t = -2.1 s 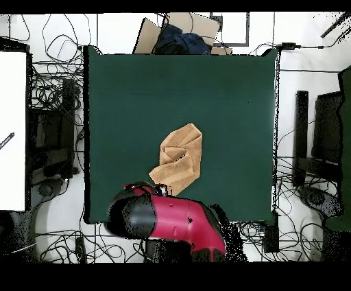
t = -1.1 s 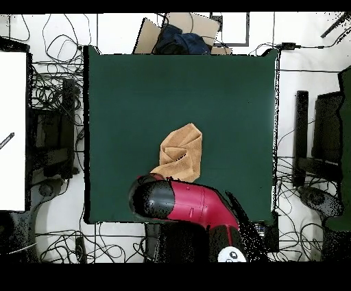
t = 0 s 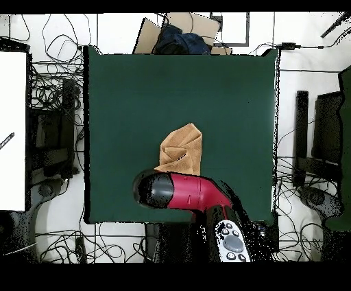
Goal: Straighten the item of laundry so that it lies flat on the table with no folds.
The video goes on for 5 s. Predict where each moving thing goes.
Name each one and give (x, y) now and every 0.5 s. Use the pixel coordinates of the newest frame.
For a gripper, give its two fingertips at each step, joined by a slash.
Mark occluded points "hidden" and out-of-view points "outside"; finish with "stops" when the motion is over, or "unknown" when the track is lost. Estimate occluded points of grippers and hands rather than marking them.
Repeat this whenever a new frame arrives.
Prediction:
gripper: (153, 179)/(164, 179) (150, 175)/(162, 174) (152, 168)/(163, 167) (154, 162)/(165, 161) (155, 159)/(166, 159) (154, 161)/(165, 160) (153, 164)/(164, 163) (153, 164)/(164, 162) (153, 163)/(164, 162) (151, 164)/(161, 162) (149, 168)/(159, 166)

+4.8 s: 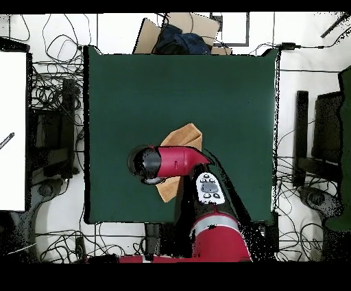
gripper: (149, 167)/(159, 165) (149, 168)/(159, 166) (149, 167)/(160, 165) (149, 161)/(160, 159) (149, 162)/(159, 159) (150, 162)/(160, 160) (152, 175)/(162, 173) (152, 190)/(162, 188) (154, 192)/(164, 190) (154, 192)/(164, 191) (162, 191)/(163, 191)

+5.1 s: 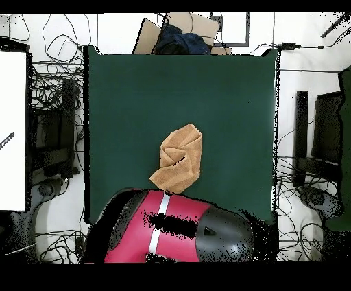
tan towel: (178, 163) (177, 169) (174, 190) (171, 207) (169, 209) (168, 208) (165, 206) (162, 198) (158, 187) (151, 176) (150, 169)
gripper: (162, 191)/(163, 191) (162, 193)/(163, 193) (159, 225)/(160, 225) (155, 242)/(155, 242) (152, 239)/(153, 239) (157, 238)/(157, 238) (153, 235)/(153, 234) (150, 220)/(151, 220) (146, 212)/(147, 212) (142, 198)/(142, 198) (143, 186)/(143, 186)

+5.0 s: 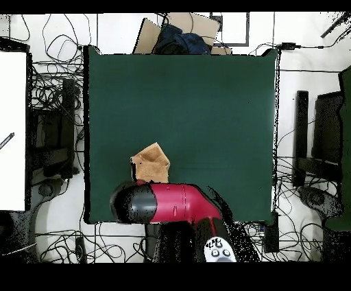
tan towel: (150, 170) (150, 166) (150, 163) (151, 160) (154, 157) (158, 156) (161, 152) (162, 150) (162, 149) (164, 150) (166, 153)
gripper: (143, 186)/(143, 186) (143, 179)/(144, 178) (145, 172)/(145, 172) (148, 165)/(148, 165) (154, 160)/(155, 160) (157, 157)/(158, 157) (160, 149)/(160, 148) (160, 143)/(161, 143) (160, 143)/(161, 143) (155, 144)/(166, 143) (155, 143)/(167, 142)

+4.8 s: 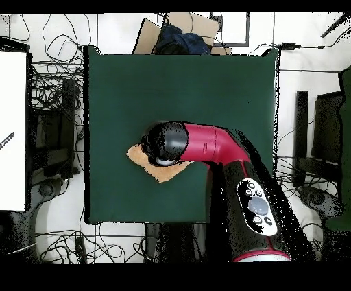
gripper: (154, 144)/(167, 143) (155, 143)/(167, 143) (150, 155)/(162, 154) (145, 186)/(158, 185) (147, 191)/(159, 190) (145, 191)/(157, 190) (143, 189)/(155, 188) (139, 191)/(150, 190) (135, 187)/(146, 185) (135, 178)/(146, 176) (132, 175)/(143, 173)

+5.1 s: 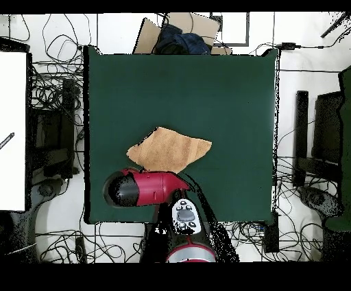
gripper: (131, 173)/(142, 172) (130, 170)/(141, 168) (130, 164)/(141, 162) (129, 155)/(139, 153) (129, 158)/(140, 156) (132, 164)/(142, 162) (135, 167)/(145, 165) (135, 168)/(145, 165) (139, 167)/(142, 166) (140, 166)/(140, 166) (150, 167)/(150, 167)

